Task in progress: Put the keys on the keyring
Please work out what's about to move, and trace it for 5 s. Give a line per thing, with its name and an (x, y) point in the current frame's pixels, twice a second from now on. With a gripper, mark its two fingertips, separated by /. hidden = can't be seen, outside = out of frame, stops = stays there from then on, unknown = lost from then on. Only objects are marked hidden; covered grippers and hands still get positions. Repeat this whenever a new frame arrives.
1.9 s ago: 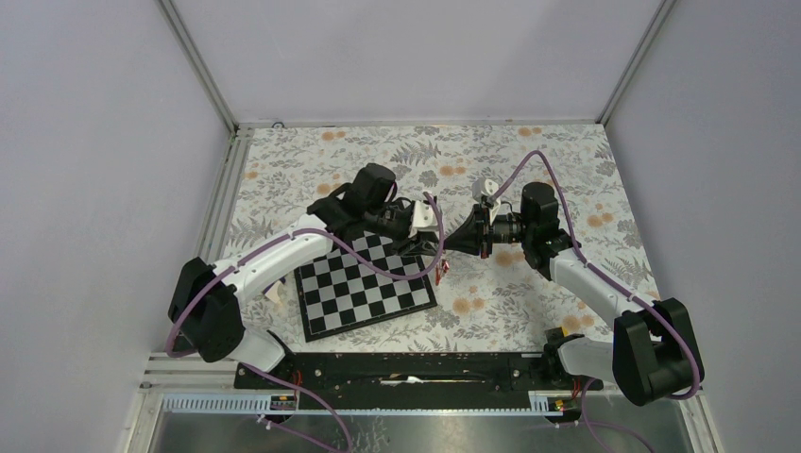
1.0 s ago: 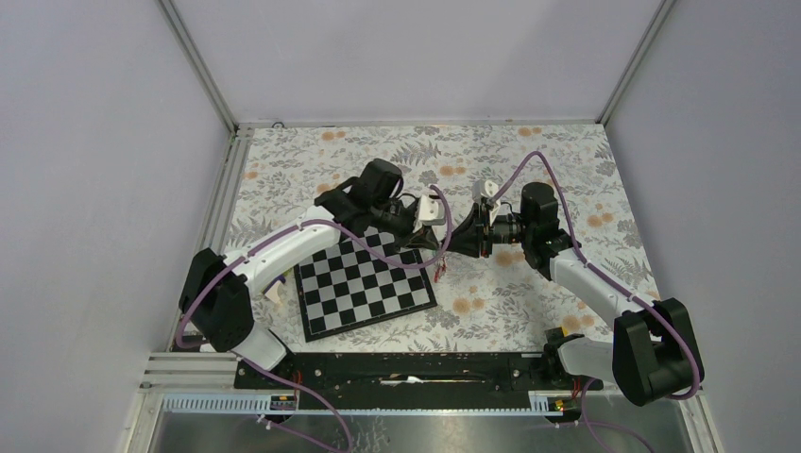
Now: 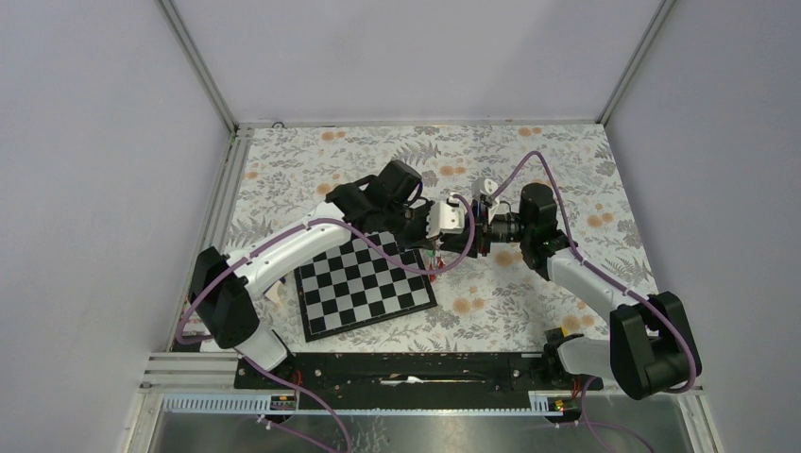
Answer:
robot's left gripper: (435, 248)/(435, 248) (434, 249)/(434, 249) (434, 250)/(434, 250) (436, 243)/(436, 250) (426, 231)/(426, 248) (435, 241)/(433, 249) (437, 247)/(436, 253) (438, 246)/(437, 248) (432, 243)/(432, 243) stops

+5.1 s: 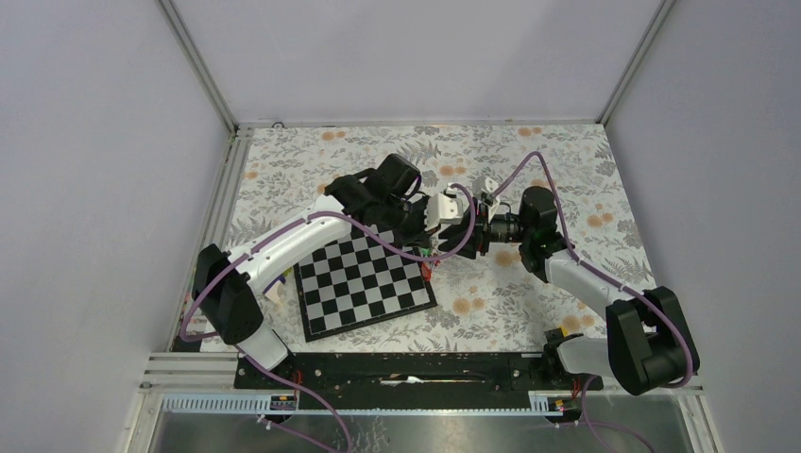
robot's left gripper: (430, 246)/(430, 246) (431, 246)/(431, 246) (431, 246)/(431, 246) (431, 240)/(432, 248) (422, 230)/(422, 246) (431, 233)/(429, 250) (433, 248)/(433, 248) (436, 255)/(436, 255) (434, 251)/(434, 256) (415, 225)/(415, 225) (417, 224)/(420, 249)

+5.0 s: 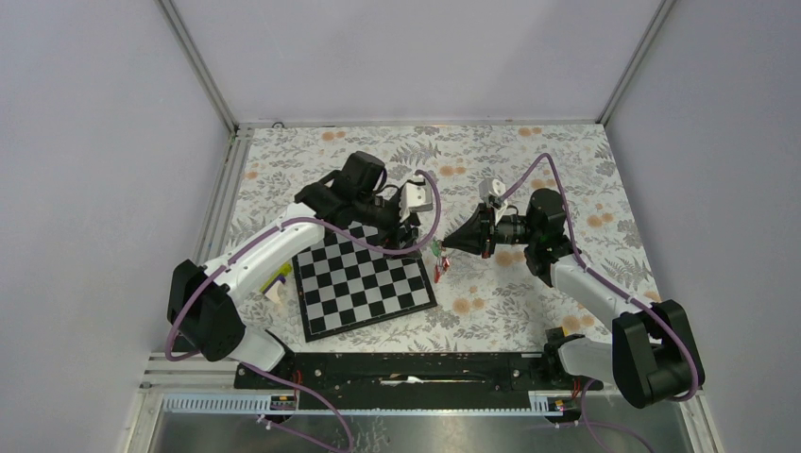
robot's left gripper: (420, 225)/(422, 255) (433, 239)/(433, 252) (438, 242)/(437, 252) stops

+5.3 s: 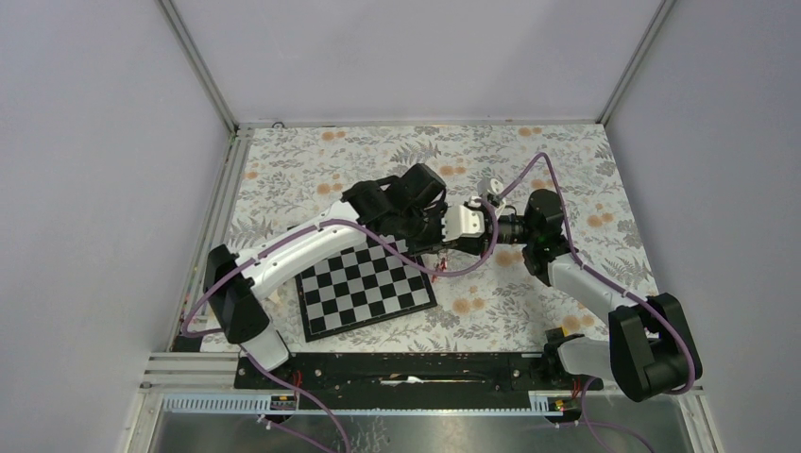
robot's left gripper: (436, 242)/(436, 251) (422, 217)/(424, 250) (435, 228)/(433, 255) (435, 244)/(435, 247) (432, 253)/(432, 253) (434, 258)/(434, 258) (439, 259)/(439, 260) (436, 244)/(436, 263) (438, 239)/(437, 253) (441, 245)/(440, 252) (442, 247)/(442, 247)

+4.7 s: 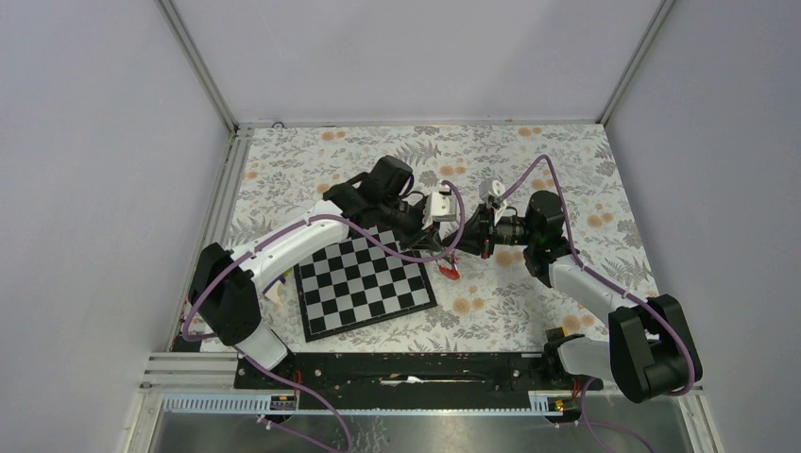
robot's left gripper: (442, 246)/(442, 249) (440, 247)/(440, 247) (431, 247)/(431, 247) (435, 245)/(435, 245) (436, 247)/(436, 248) (436, 247)/(436, 247) (437, 247)/(437, 247) (429, 228)/(431, 250) (430, 221)/(430, 249) (437, 236)/(436, 246) (438, 247)/(438, 247)

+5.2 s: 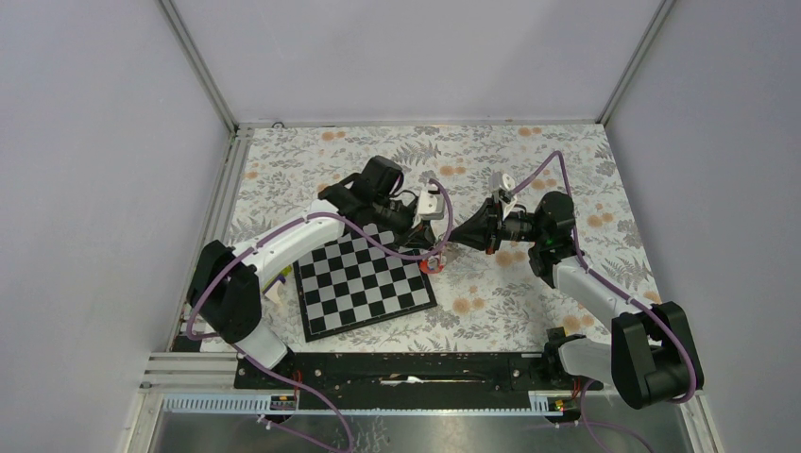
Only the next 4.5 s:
keyring with red-tagged keys: (434, 262) (454, 260) (454, 258) (439, 262) stops
robot's left gripper: (438, 248)/(438, 249) (441, 259)/(441, 259) (442, 254)/(442, 254) (437, 234)/(437, 253) (439, 231)/(439, 245) (443, 237)/(443, 243) stops

